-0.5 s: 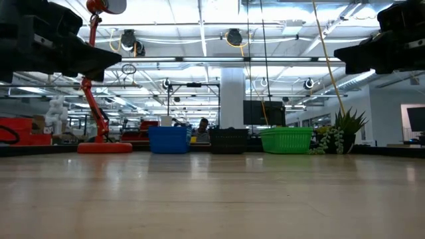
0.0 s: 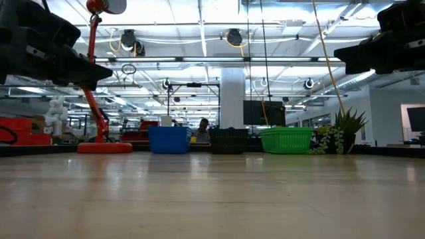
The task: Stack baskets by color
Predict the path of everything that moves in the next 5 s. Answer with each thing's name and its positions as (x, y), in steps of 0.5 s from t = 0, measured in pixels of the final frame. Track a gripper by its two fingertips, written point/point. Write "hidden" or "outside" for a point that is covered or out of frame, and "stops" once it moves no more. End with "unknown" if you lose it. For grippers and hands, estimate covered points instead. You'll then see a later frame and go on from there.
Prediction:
robot's left gripper: (111, 70)/(111, 70) (106, 69)/(106, 69) (104, 59)/(104, 59) stops

